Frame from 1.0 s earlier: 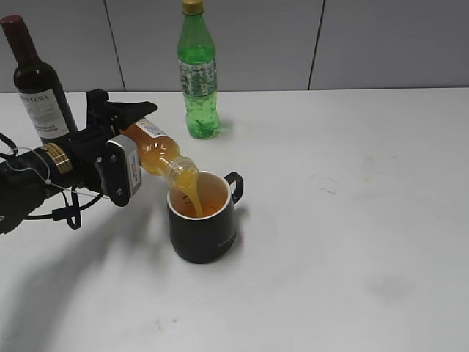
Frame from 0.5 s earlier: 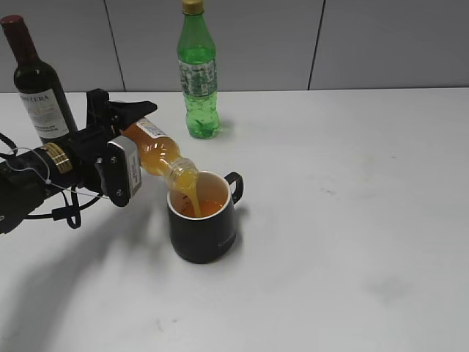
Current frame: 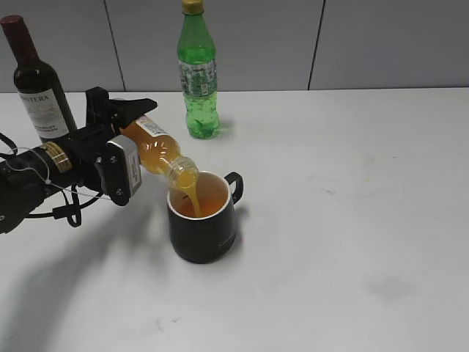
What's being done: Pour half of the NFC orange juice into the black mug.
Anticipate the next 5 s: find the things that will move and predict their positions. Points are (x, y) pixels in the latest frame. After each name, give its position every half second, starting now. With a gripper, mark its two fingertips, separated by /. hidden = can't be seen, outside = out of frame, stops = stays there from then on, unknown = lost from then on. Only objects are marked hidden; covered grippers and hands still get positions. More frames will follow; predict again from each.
NFC orange juice bottle: (147, 143) (147, 143) (147, 142) (147, 142) (147, 141) (147, 139) (145, 128) (130, 117) (123, 125) (116, 133) (111, 137)
robot's left gripper: (153, 104)/(154, 131) (153, 103)/(154, 130) (153, 102)/(154, 129) (153, 102)/(154, 129) (154, 100)/(154, 126) (154, 100)/(154, 126) (149, 97)/(160, 128) (134, 112)/(158, 127) (116, 108)/(142, 117) (119, 142)/(144, 150) (115, 148)/(150, 160)

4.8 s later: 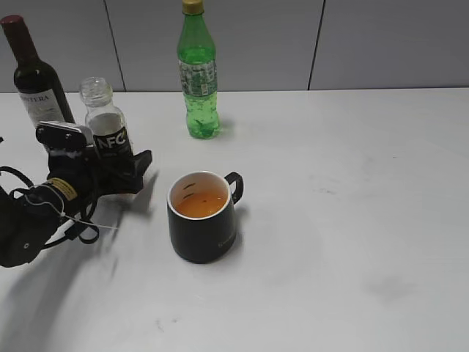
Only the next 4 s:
robot's left gripper: (116, 145)/(148, 156) (110, 159)/(145, 171) (76, 165)/(116, 177) (23, 159)/(69, 172) outside outside stops

